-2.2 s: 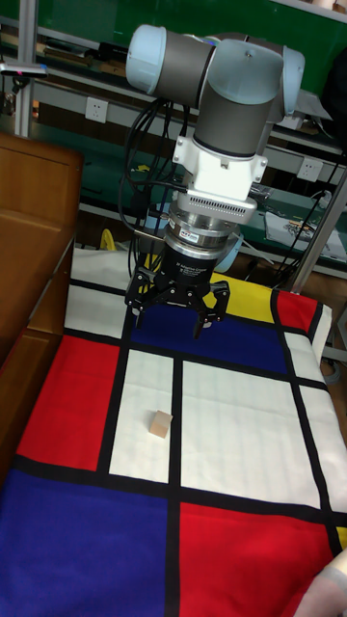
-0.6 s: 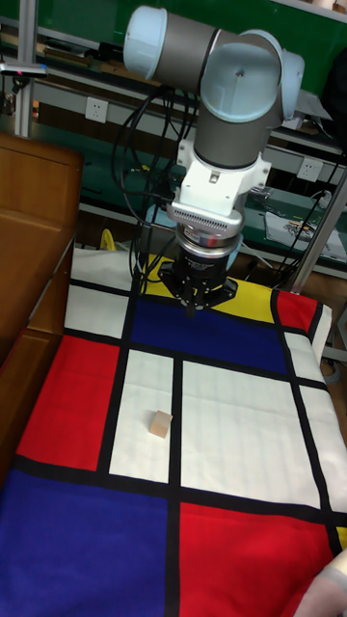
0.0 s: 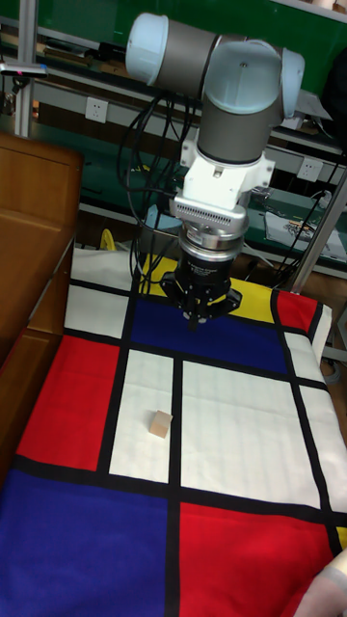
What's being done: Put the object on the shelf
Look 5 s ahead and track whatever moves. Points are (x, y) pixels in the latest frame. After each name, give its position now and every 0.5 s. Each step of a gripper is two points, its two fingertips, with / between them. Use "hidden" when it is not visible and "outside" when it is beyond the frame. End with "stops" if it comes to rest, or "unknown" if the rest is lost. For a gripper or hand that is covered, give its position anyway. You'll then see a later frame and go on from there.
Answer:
black two-finger gripper: (190, 331)/(195, 332) (187, 337)/(194, 338) (182, 349)/(196, 351) (177, 363)/(199, 367) (177, 376)/(198, 380) (179, 386)/(197, 390) (183, 385)/(198, 388) (186, 384)/(199, 387) (185, 382)/(196, 384) stops

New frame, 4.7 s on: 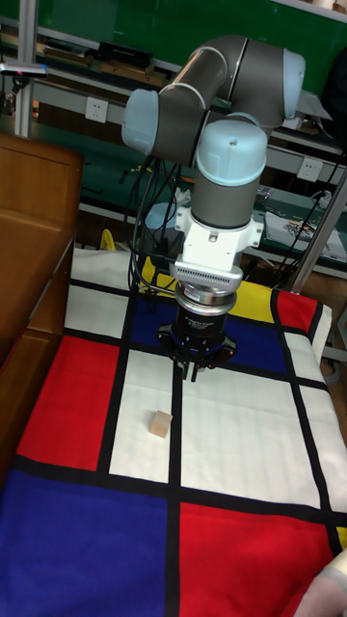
black two-finger gripper: (184, 380)/(192, 382) (183, 380)/(196, 383) (183, 383)/(192, 386) (171, 385)/(189, 389) (163, 395)/(186, 400) (163, 412)/(184, 416) (165, 422)/(183, 425) (168, 421)/(184, 424) (167, 422)/(185, 425) (162, 425)/(181, 430) (152, 431)/(172, 437)

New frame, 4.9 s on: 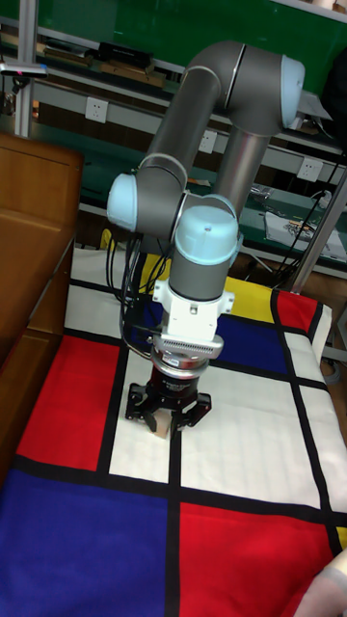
small wooden block: (162, 425) (157, 421) (152, 420) (152, 421) (152, 420) (152, 420) (153, 421) (153, 422) (154, 422) (157, 421) (168, 412)
black two-finger gripper: (153, 432)/(173, 439) (146, 427)/(169, 433) (144, 421)/(169, 425) (143, 423)/(167, 428) (142, 424)/(165, 430) (142, 423)/(167, 427) (143, 422)/(170, 425) (143, 425)/(168, 428) (143, 428)/(165, 431) (145, 428)/(166, 431) (156, 419)/(178, 423)

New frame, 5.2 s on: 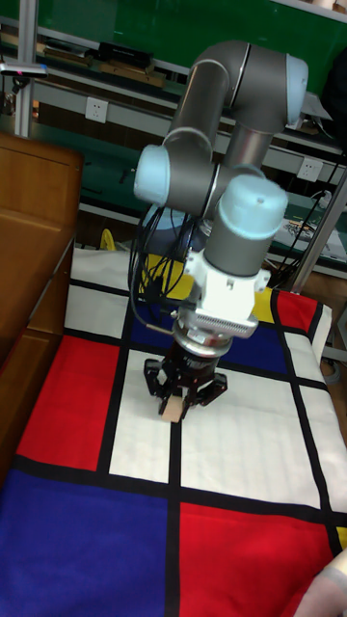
small wooden block: (173, 409) (173, 406) (173, 404) (172, 405) (166, 416) (165, 412) (164, 408) (164, 404) (166, 401) (167, 398) (134, 348)
black two-finger gripper: (160, 415)/(182, 419) (161, 412)/(183, 417) (161, 409)/(183, 415) (160, 410)/(182, 415) (153, 419)/(177, 426) (152, 416)/(175, 422) (151, 411)/(174, 418) (152, 408)/(174, 414) (153, 405)/(176, 411) (155, 401)/(177, 408) (123, 352)/(145, 358)

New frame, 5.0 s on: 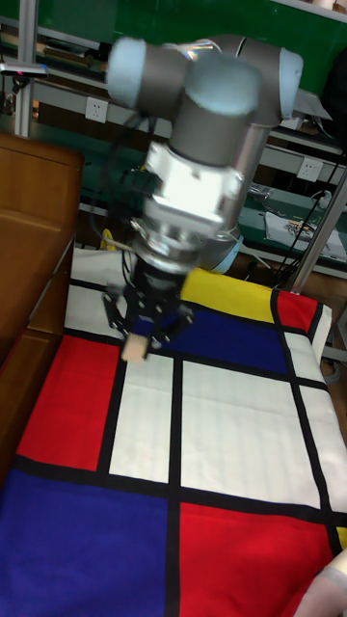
small wooden block: (134, 348) (118, 334) (102, 320) (98, 316) (94, 311) (82, 288) (66, 253) (38, 250) (14, 249) (13, 256) (18, 248)
black two-finger gripper: (123, 352)/(145, 358) (105, 339)/(129, 345) (88, 325)/(113, 331) (84, 320)/(109, 327) (80, 315)/(105, 322) (69, 292)/(95, 299) (53, 257)/(80, 264) (23, 254)/(51, 261) (0, 254)/(28, 260) (1, 262)/(27, 266) (4, 255)/(33, 259)

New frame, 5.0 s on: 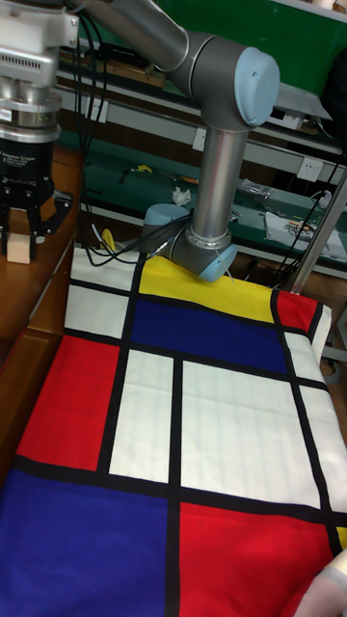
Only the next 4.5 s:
black two-finger gripper: (4, 255)/(33, 259) (5, 255)/(33, 258) (5, 253)/(36, 256) (3, 250)/(40, 253) (2, 248)/(45, 250) (12, 244)/(57, 247) (40, 239)/(80, 244) (67, 233)/(103, 241) (84, 263)/(106, 268) (101, 293)/(109, 295)

